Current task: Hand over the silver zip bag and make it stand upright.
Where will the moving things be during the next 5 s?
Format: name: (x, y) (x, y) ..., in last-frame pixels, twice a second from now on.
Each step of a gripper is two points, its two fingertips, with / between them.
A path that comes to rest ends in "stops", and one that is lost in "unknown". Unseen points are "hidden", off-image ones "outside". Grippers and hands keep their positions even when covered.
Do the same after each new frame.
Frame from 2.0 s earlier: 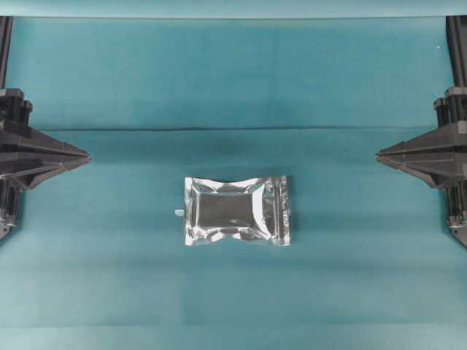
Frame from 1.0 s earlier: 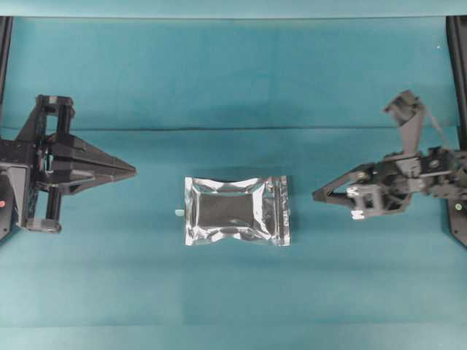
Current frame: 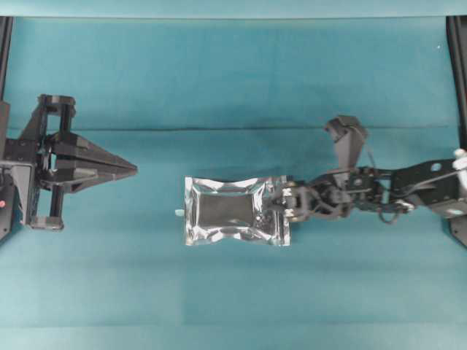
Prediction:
silver zip bag: (237, 211) (233, 211) (231, 211) (246, 210) (261, 209) (262, 203) (258, 197) (244, 197) (236, 200) stops
left gripper: (137, 168)/(137, 172) (137, 166)/(137, 170) (137, 166)/(137, 170) (137, 167)/(137, 170) (137, 167)/(137, 171) (136, 167)/(136, 171) (136, 168)/(136, 172) (125, 171)/(125, 174) (115, 171)/(115, 175) (125, 167)/(123, 186) (138, 167)/(136, 195)
right gripper: (263, 203)/(263, 209) (250, 205)/(250, 209) (257, 206)/(257, 209) (259, 206)/(258, 210) (260, 206)/(259, 210) (260, 199)/(259, 204) (256, 194)/(255, 198) (243, 192)/(243, 197) (235, 196)/(235, 201) stops

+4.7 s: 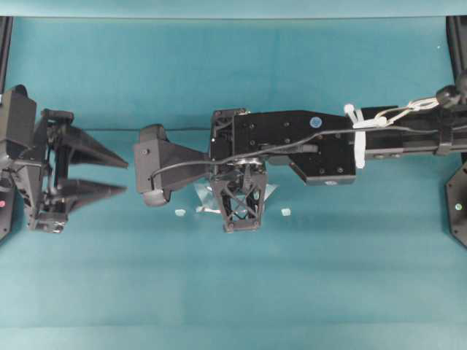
left gripper: (128, 166)/(126, 190) (144, 167)/(142, 199) (160, 169)/(158, 207) (185, 171)/(184, 214) (218, 173)/(218, 216) (236, 176)/(236, 216) (243, 182)/(243, 212) (244, 191)/(244, 204) stops
right gripper: (235, 194)/(235, 198) (236, 194)/(236, 198) (237, 193)/(237, 198) (237, 193)/(237, 198) (237, 193)/(237, 198) (237, 193)/(237, 198) (237, 193)/(237, 198) (237, 193)/(237, 198) (237, 191)/(237, 199) (234, 174)/(235, 208) (245, 157)/(243, 200)

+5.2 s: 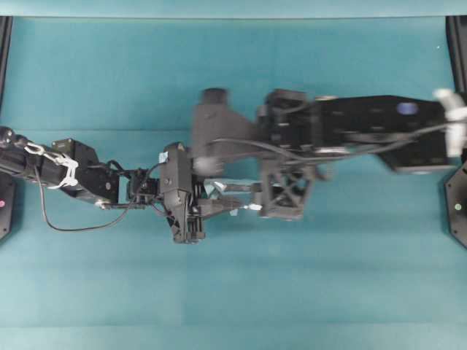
right gripper: (252, 151)/(250, 193) (279, 149)/(275, 192) (287, 144)/(282, 190) (298, 145)/(293, 191) (309, 147)/(304, 192) (316, 148)/(312, 194) (318, 149)/(315, 195) stops

